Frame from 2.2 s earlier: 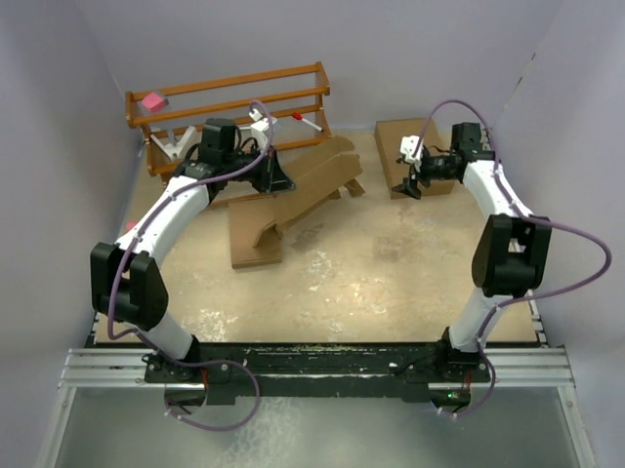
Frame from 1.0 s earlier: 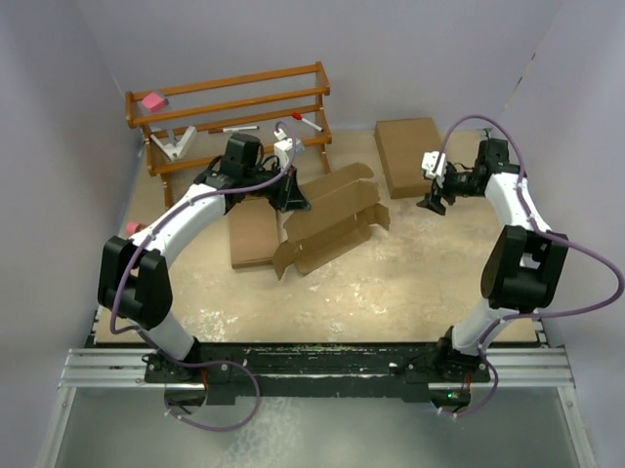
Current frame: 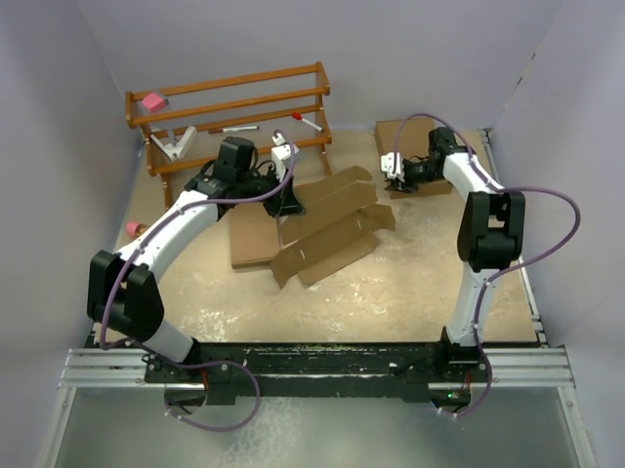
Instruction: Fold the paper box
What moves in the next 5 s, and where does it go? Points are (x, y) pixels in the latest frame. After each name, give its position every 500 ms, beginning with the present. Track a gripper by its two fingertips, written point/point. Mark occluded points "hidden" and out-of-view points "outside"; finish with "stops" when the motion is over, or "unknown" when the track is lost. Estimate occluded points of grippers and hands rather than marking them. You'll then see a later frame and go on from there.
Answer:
brown cardboard folding box: (330, 225) (329, 233) (328, 239) (326, 245) (324, 258) (321, 249) (319, 241) (315, 237) (308, 252) (311, 261) (311, 262)
robot's left gripper: (306, 211)/(306, 211) (306, 215)/(306, 215) (306, 220)/(306, 220) (306, 226)/(306, 226) (305, 247)/(305, 247) (302, 250)/(302, 250) (307, 230)/(307, 230) (306, 225)/(306, 225) (299, 238)/(299, 238) stops
robot's right gripper: (386, 190)/(385, 182) (379, 217)/(377, 208) (381, 232)/(379, 221) (376, 238)/(374, 227) (373, 245)/(371, 233) (375, 254)/(372, 239) (372, 255)/(370, 240) (367, 234)/(367, 218) (371, 232)/(369, 214) (373, 234)/(378, 214) (361, 233)/(365, 225)

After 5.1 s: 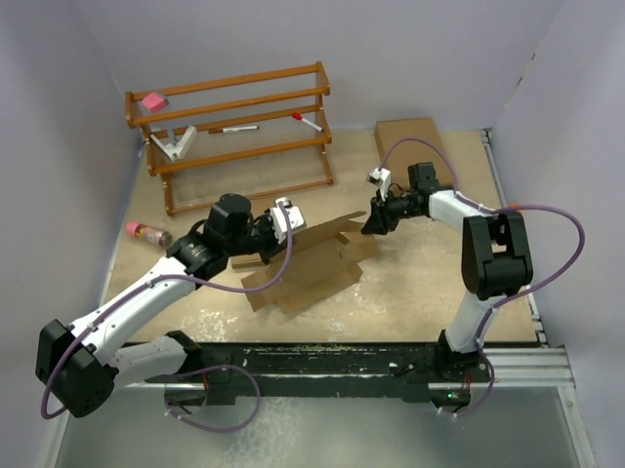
brown cardboard folding box: (311, 262) (319, 248) (333, 222) (340, 225) (344, 230) (344, 234) (347, 237) (349, 241) stops
robot's left gripper: (297, 242)/(297, 242) (302, 226)/(302, 227) (318, 209)/(318, 209) (320, 216)/(320, 216) (328, 225)/(328, 225) (328, 232)/(329, 232) (328, 235)/(329, 235) (330, 239)/(330, 239) stops
robot's right gripper: (362, 231)/(364, 227) (371, 212)/(372, 212) (385, 207)/(385, 207) (387, 213)/(387, 213) (384, 223)/(385, 222) (383, 237)/(386, 229) (398, 234)/(402, 215) (416, 216)/(418, 201) (397, 226)/(394, 208) (393, 247)/(389, 230) (390, 249)/(388, 230)

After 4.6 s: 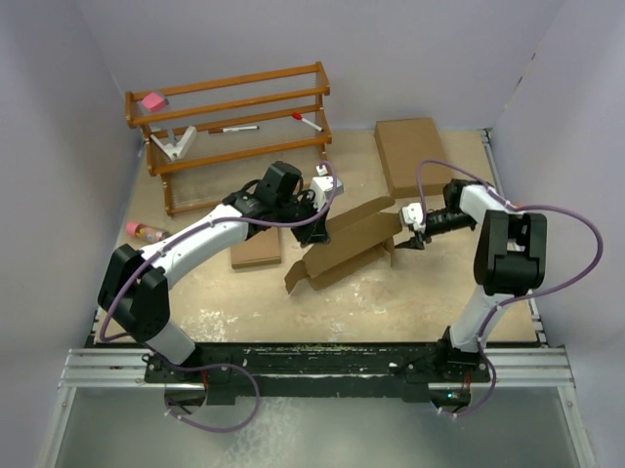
brown cardboard folding box: (345, 243) (344, 243) (343, 243) (342, 241) (341, 238) (340, 235) (336, 231) (330, 226) (324, 218) (320, 214) (314, 211)
robot's left gripper: (330, 240)/(330, 240) (330, 240)/(330, 240) (329, 241)/(329, 241) (329, 239)/(329, 239) (327, 235)/(327, 235) (327, 234)/(328, 234) (327, 233)/(327, 233) (322, 230)/(322, 230) (314, 223)/(314, 223) (307, 219)/(307, 219) (301, 213)/(301, 213)
robot's right gripper: (393, 247)/(389, 230) (390, 248)/(388, 230) (384, 251)/(384, 236) (382, 244)/(385, 229) (377, 241)/(381, 227) (371, 241)/(376, 223) (367, 232)/(369, 223) (362, 224)/(363, 220) (359, 216)/(360, 214) (355, 207)/(355, 203) (347, 202)/(348, 197)

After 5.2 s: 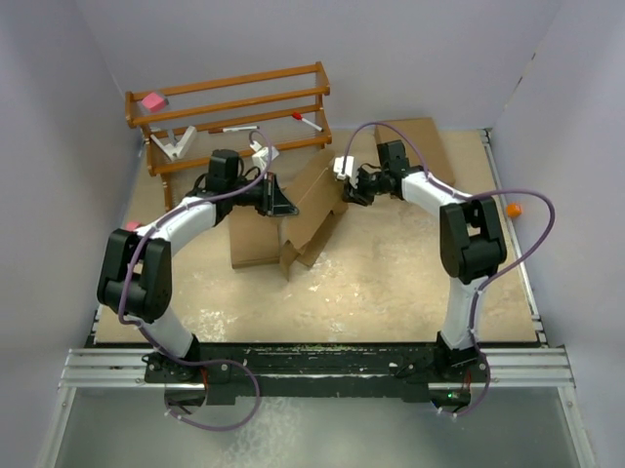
brown cardboard folding box: (311, 210) (306, 208) (308, 212) (329, 237) (339, 249) stops
robot's left gripper: (298, 211)/(298, 211) (287, 207)/(287, 207) (281, 205)/(282, 205) (302, 215)/(307, 216) (306, 229)/(312, 229) (313, 236)/(313, 236) stops
robot's right gripper: (343, 201)/(344, 195) (332, 199)/(333, 193) (329, 194)/(329, 194) (365, 223)/(365, 223) (374, 232)/(374, 232) (372, 234)/(373, 232) (376, 232)/(376, 232) (377, 235)/(379, 231) (380, 236)/(382, 234) (380, 234)/(382, 231) (377, 231)/(381, 225)

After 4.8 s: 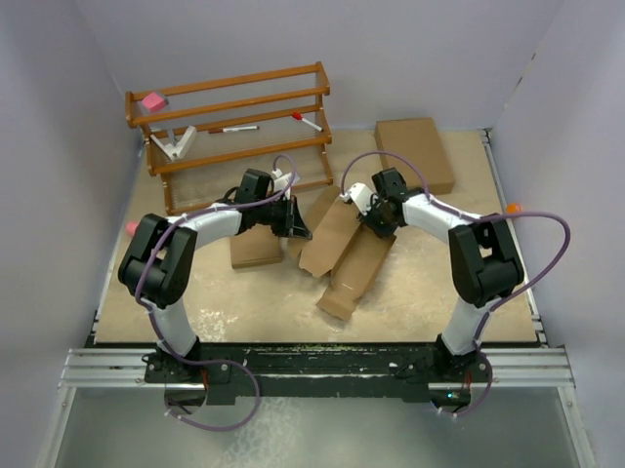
brown cardboard folding box: (342, 250) (342, 250) (341, 249) (341, 246) (340, 242) (338, 237) (336, 235) (336, 238) (335, 237) (335, 237) (341, 219)
robot's left gripper: (311, 236)/(311, 236) (311, 237)/(311, 237) (311, 235)/(312, 235) (311, 234)/(311, 234) (312, 228)/(312, 228) (316, 213)/(317, 214) (307, 207)/(314, 209) (268, 195)/(281, 200) (269, 239)/(280, 240) (274, 257)/(285, 255) (278, 266)/(287, 262)
robot's right gripper: (380, 234)/(383, 229) (377, 230)/(380, 226) (381, 232)/(381, 231) (374, 239)/(378, 233) (376, 225)/(383, 214) (377, 218)/(383, 205) (375, 217)/(382, 203) (375, 211)/(390, 193) (369, 223)/(380, 211) (376, 223)/(377, 222) (388, 206)/(388, 206)

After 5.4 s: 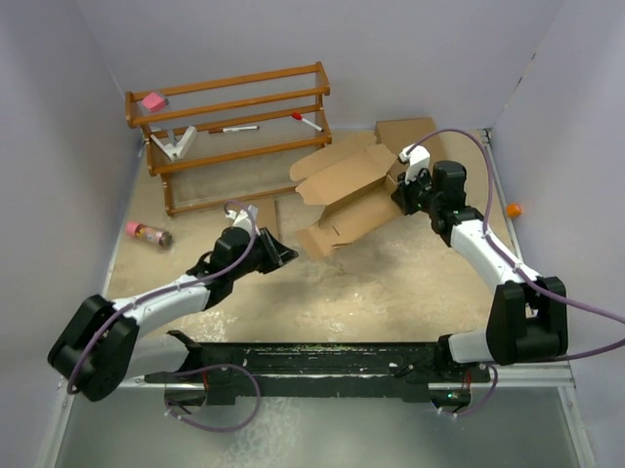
brown cardboard folding box: (349, 191) (350, 184) (344, 191) (338, 200) (336, 205) (338, 209) (337, 217) (333, 220) (331, 217) (329, 214) (329, 220)
robot's left gripper: (293, 254)/(296, 253) (315, 226)/(319, 225) (321, 228)/(326, 227) (319, 236)/(327, 232) (318, 243)/(328, 237) (319, 249)/(324, 246) (311, 257)/(312, 257) (300, 255)/(310, 252) (299, 247)/(315, 243) (288, 244)/(318, 240) (272, 238)/(301, 235)
robot's right gripper: (394, 194)/(395, 194) (392, 193)/(393, 193) (386, 200)/(386, 200) (381, 206)/(382, 206) (379, 209)/(380, 209) (374, 213)/(374, 213) (364, 223)/(365, 223) (361, 227)/(361, 226) (360, 226)/(361, 226) (362, 224)/(363, 224) (362, 231)/(369, 229)

